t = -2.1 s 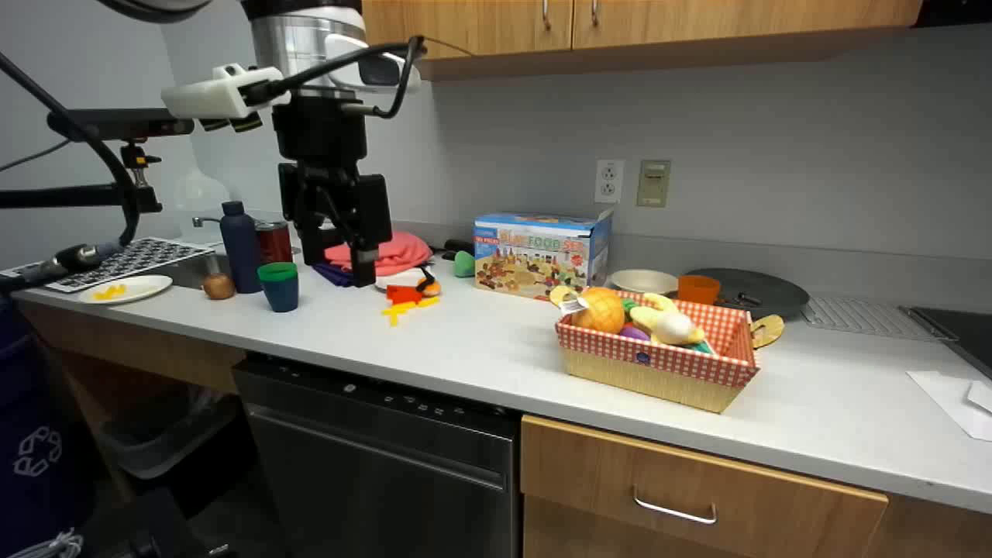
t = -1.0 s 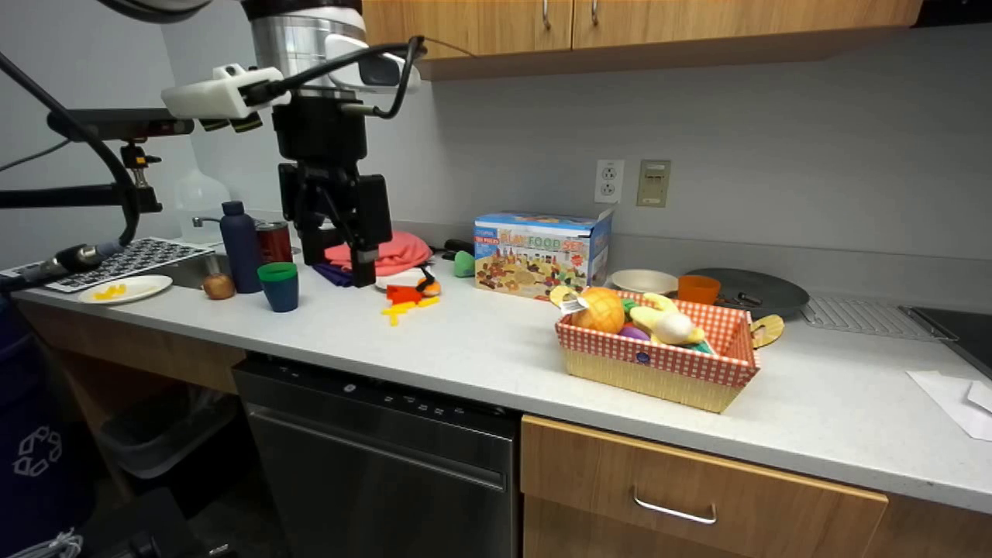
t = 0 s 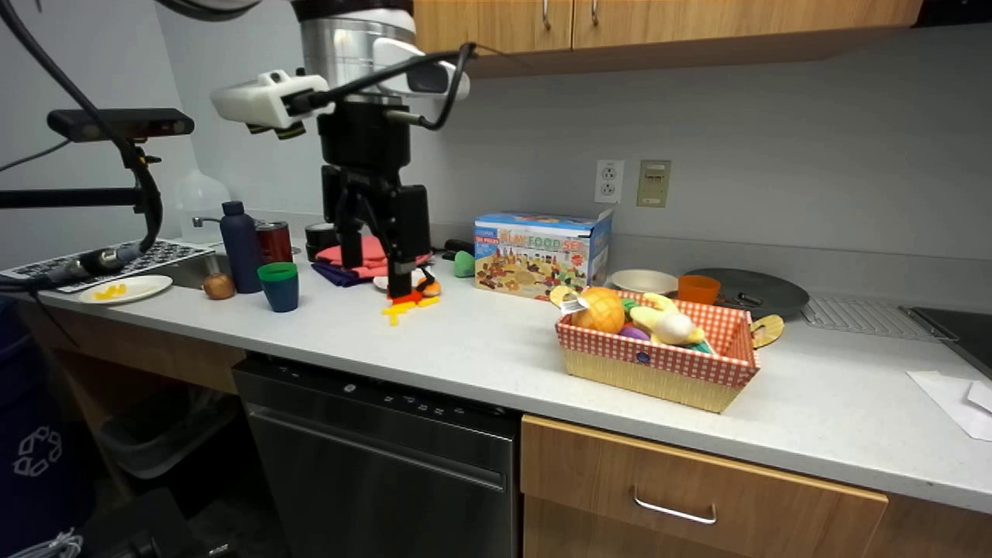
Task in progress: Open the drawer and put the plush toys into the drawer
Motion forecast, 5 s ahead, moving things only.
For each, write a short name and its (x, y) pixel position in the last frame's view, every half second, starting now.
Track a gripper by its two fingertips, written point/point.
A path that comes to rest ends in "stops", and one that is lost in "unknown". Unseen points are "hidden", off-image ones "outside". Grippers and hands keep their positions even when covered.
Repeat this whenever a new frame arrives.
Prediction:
gripper: (404, 294)/(359, 269) (517, 346)/(473, 311) (570, 411)/(537, 366) (570, 416)/(537, 370) (590, 504)/(568, 437) outside/(618, 506) outside/(643, 505) outside/(660, 514) outside/(677, 511) outside/(687, 501) outside/(687, 516)

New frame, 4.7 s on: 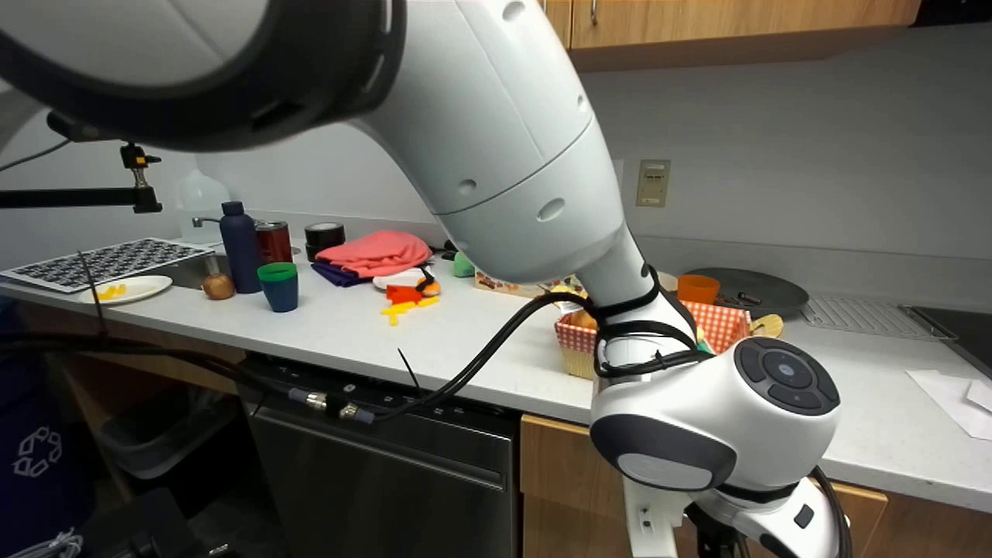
wooden drawer with white interior: (691, 494) (691, 494) (690, 500) (681, 507) stops
gripper: outside/(688, 509) outside/(685, 518) outside/(684, 537) outside outside outside outside/(721, 529) outside outside outside outside

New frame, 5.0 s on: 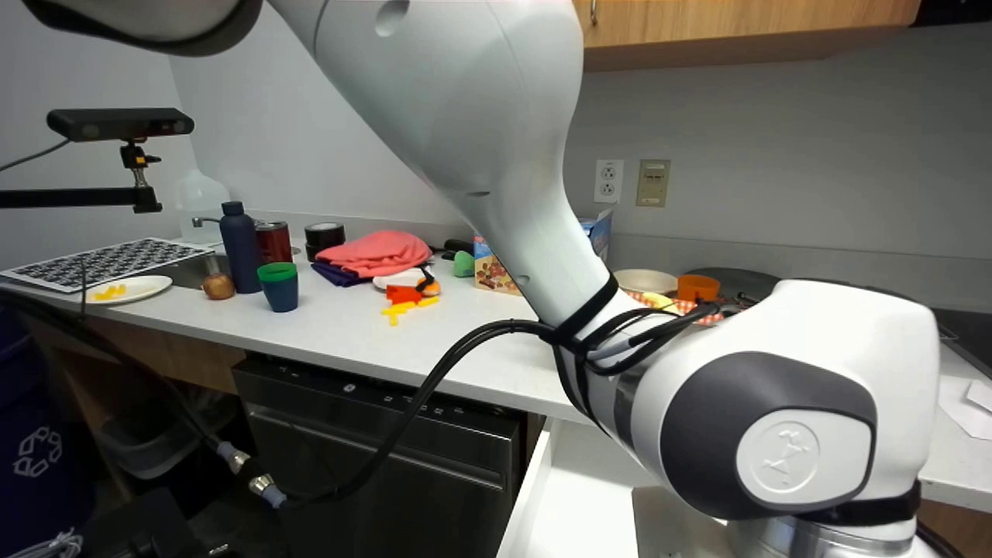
plush pineapple: hidden hidden (603, 312) (603, 312) (603, 312) (603, 312) (603, 312) (603, 312) (609, 309) (658, 298) (713, 346)
plush banana: (665, 322) (665, 322) (665, 322) (665, 322) (665, 322) (665, 322) (665, 322) (665, 322) (668, 322) (701, 316) hidden
gripper: outside outside/(750, 521) (770, 398)/(704, 347) (766, 400)/(698, 350) (757, 327)/(678, 303) (691, 289)/(623, 279) (650, 301)/(589, 295) (628, 314)/(571, 308) (620, 315)/(588, 311) (665, 289)/(653, 289) (728, 347)/(713, 345)

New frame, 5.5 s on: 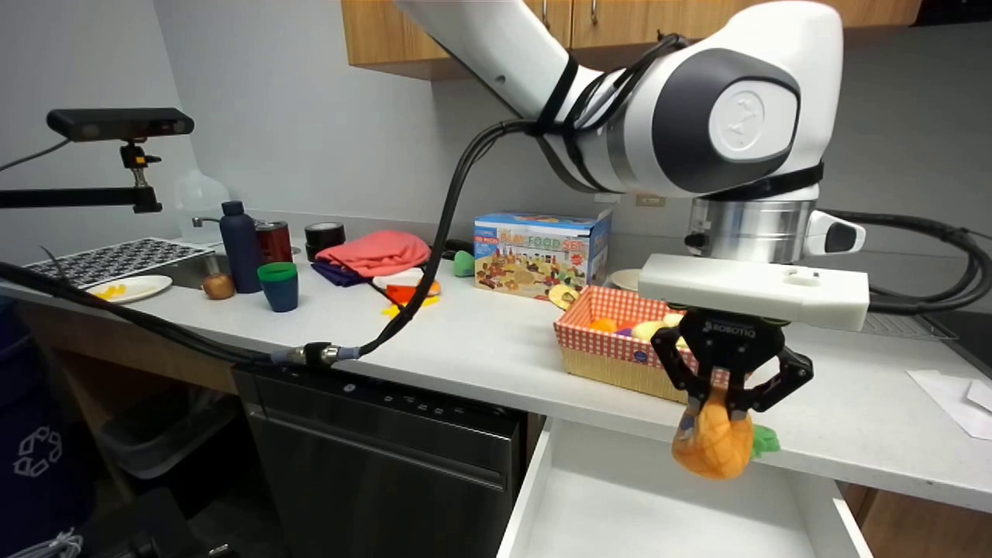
plush pineapple: (719, 439) (720, 469) (688, 556) (676, 555) stops
plush banana: (667, 332) (673, 335) (677, 335) (677, 335) (677, 335) (677, 337) (682, 337) (701, 315) (720, 300) (706, 375) (689, 427)
gripper: (725, 438)/(709, 433) (752, 466)/(699, 450) (803, 387)/(702, 371) (761, 315)/(678, 302) (732, 315)/(664, 300) (719, 349)/(657, 331) (709, 358)/(663, 343) (706, 332)/(693, 328) (732, 290)/(724, 289) (711, 379)/(703, 376) (701, 433)/(674, 420)

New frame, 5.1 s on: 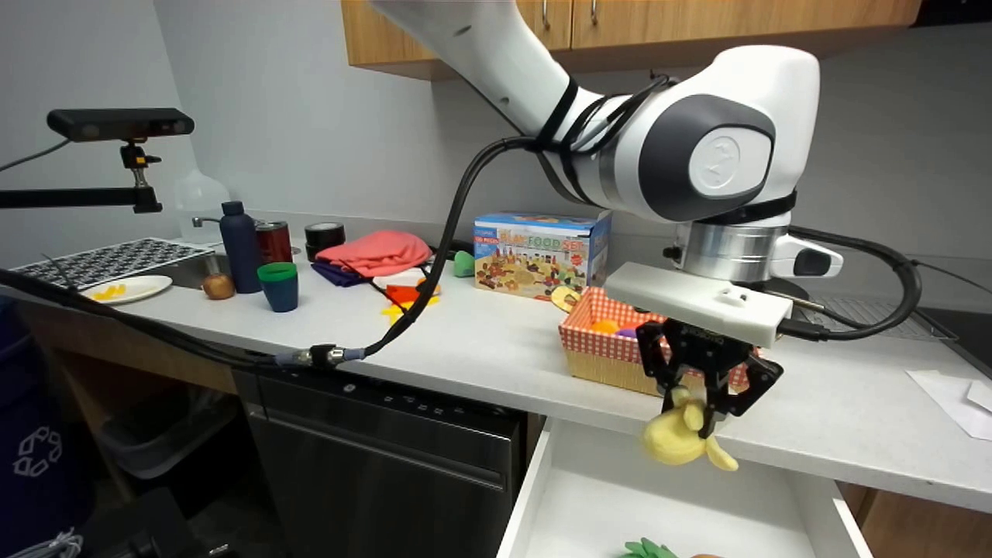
plush banana: (687, 434) (657, 452) (639, 463) stops
plush watermelon slice: hidden hidden (699, 346) (699, 346) (699, 346) (701, 344) (710, 329) (723, 305) (730, 306) (710, 378) (675, 447)
gripper: (707, 435)/(673, 419) (760, 399)/(678, 369) (766, 305)/(684, 293) (729, 288)/(661, 283) (725, 333)/(662, 325) (727, 363)/(667, 352) (725, 366)/(700, 361) (730, 321)/(724, 321) (743, 288)/(736, 287) (728, 371)/(720, 369) (686, 457)/(677, 452)

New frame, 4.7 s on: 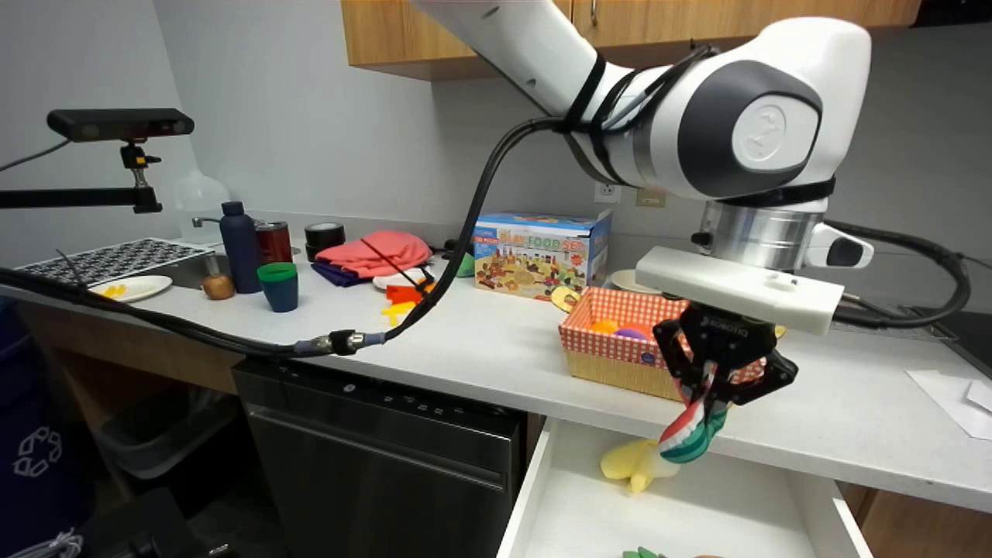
plush watermelon slice: (693, 428) (656, 467) (560, 552) (569, 556) (569, 556) (569, 556) (569, 556) (570, 556) (574, 546) (579, 515) (585, 483)
gripper: (707, 424)/(699, 421) (688, 473)/(657, 455) (733, 484)/(648, 440) (731, 553)/(628, 484) outside outside outside outside outside outside outside

